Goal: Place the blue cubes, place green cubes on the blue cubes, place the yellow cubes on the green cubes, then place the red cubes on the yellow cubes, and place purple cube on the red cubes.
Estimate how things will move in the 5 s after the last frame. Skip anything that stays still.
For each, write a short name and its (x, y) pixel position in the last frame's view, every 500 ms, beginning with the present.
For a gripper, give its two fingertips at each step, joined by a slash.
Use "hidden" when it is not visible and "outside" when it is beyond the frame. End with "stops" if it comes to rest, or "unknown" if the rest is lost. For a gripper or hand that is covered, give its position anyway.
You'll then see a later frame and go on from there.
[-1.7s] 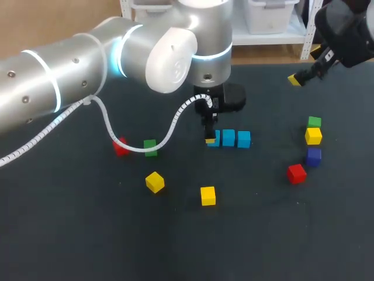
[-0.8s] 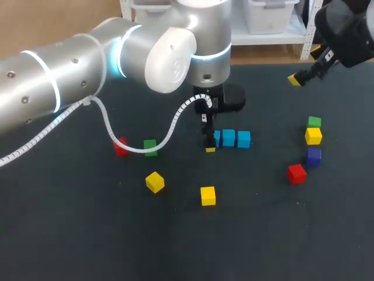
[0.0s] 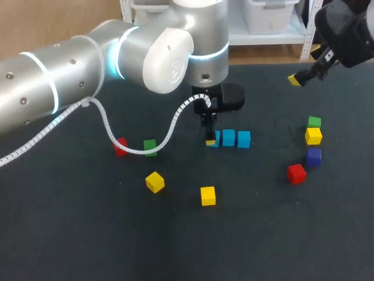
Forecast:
robot's left gripper: (210, 132)/(211, 142) (210, 132)/(210, 141) (210, 130)/(211, 145) (210, 124)/(212, 148) (202, 118)/(205, 141) (212, 124)/(208, 149) (213, 127)/(212, 144) (213, 131)/(213, 139) (213, 133)/(213, 141) stops

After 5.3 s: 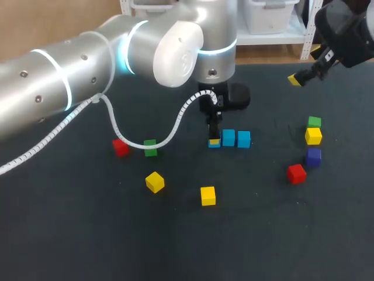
green cube: (150, 148) (150, 148) (150, 148) (150, 148) (150, 148) (150, 148) (152, 147) (165, 141) (190, 132) (209, 126) (215, 126)
robot's left gripper: (214, 133)/(215, 141) (213, 126)/(215, 148) (191, 118)/(198, 141) (169, 118)/(174, 143) (149, 125)/(152, 153) (150, 136)/(152, 163) (152, 142)/(153, 153) (163, 135)/(163, 144) (194, 124)/(194, 133) (215, 121)/(214, 129) (218, 120)/(219, 127)

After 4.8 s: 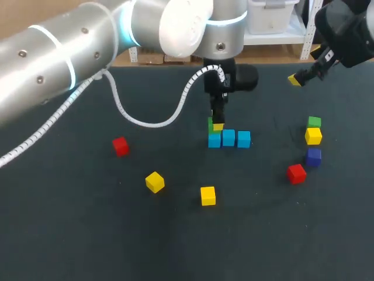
robot's left gripper: (217, 120)/(218, 127) (219, 122)/(220, 129) (222, 120)/(223, 127) (222, 122)/(223, 129) (223, 123)/(223, 130) (222, 117)/(224, 135) (204, 95)/(212, 115) (173, 81)/(188, 102) (129, 70)/(154, 89) (85, 66)/(117, 81) (56, 64)/(91, 76)

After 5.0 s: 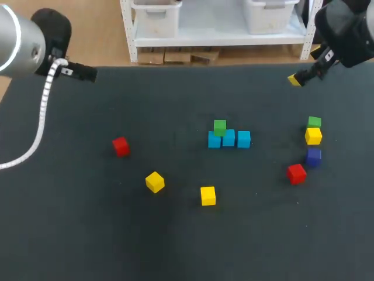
robot's right gripper: (293, 80)/(313, 57) (293, 80)/(313, 57) (293, 80)/(313, 57) (293, 88)/(310, 61) (314, 110)/(322, 82) (325, 123)/(325, 96) (320, 129)/(318, 104) (317, 131)/(318, 109) (316, 128)/(318, 107) (317, 123)/(320, 99) (313, 123)/(317, 101)

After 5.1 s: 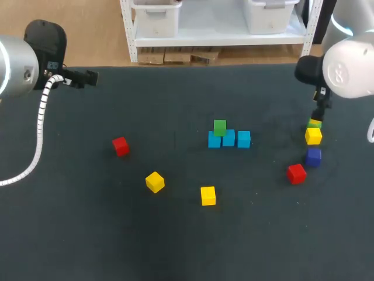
green cube: (314, 124) (314, 124) (314, 124) (314, 124) (313, 120) (309, 110) (293, 98) (275, 103) (261, 110) (248, 117) (243, 123)
robot's right gripper: (314, 123)/(317, 101) (317, 121)/(321, 101) (311, 122)/(315, 101) (318, 132)/(321, 109) (315, 127)/(317, 117) (312, 115)/(312, 107) (298, 101)/(296, 92) (278, 106)/(277, 97) (263, 117)/(263, 108) (251, 122)/(251, 113) (245, 128)/(245, 119)

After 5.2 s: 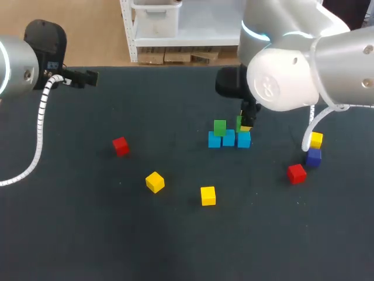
robot's right gripper: (245, 129)/(245, 120) (243, 130)/(242, 122) (242, 132)/(241, 124) (242, 134)/(241, 125) (241, 137)/(240, 122) (259, 116)/(261, 90) (303, 119)/(304, 93) (313, 137)/(313, 112) (316, 145)/(315, 120) (305, 144)/(303, 117) (301, 154)/(295, 125)

